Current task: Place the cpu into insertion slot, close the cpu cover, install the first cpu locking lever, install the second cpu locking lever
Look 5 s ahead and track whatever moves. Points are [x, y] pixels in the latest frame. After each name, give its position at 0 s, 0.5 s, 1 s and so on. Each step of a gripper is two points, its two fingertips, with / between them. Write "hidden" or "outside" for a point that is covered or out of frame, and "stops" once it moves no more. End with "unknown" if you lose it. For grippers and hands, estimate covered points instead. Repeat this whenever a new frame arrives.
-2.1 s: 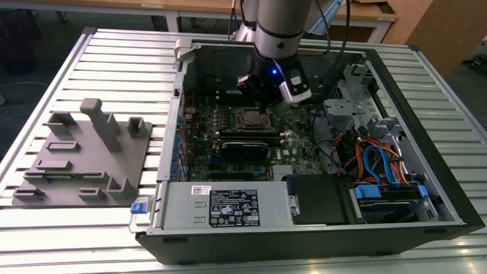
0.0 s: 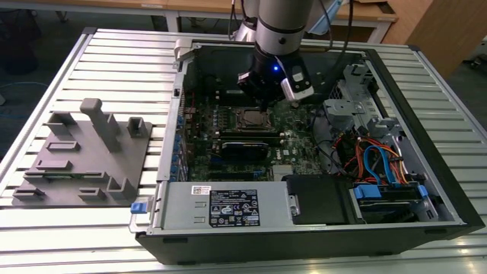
gripper: [262, 115]/[262, 115] [263, 116]/[263, 116] [263, 119]/[263, 119] [263, 120]/[263, 120] [263, 121]/[263, 121] [264, 124]/[264, 124] [262, 125]/[261, 125] [258, 125]/[258, 125] [256, 126]/[256, 126] stops

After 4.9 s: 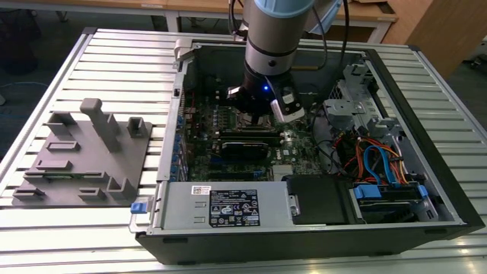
gripper: [254, 127]/[254, 127] [254, 127]/[254, 127] [254, 127]/[254, 127] [254, 127]/[254, 127] [250, 127]/[250, 127] [247, 128]/[247, 128] [245, 128]/[245, 128] [244, 129]/[244, 129] stops

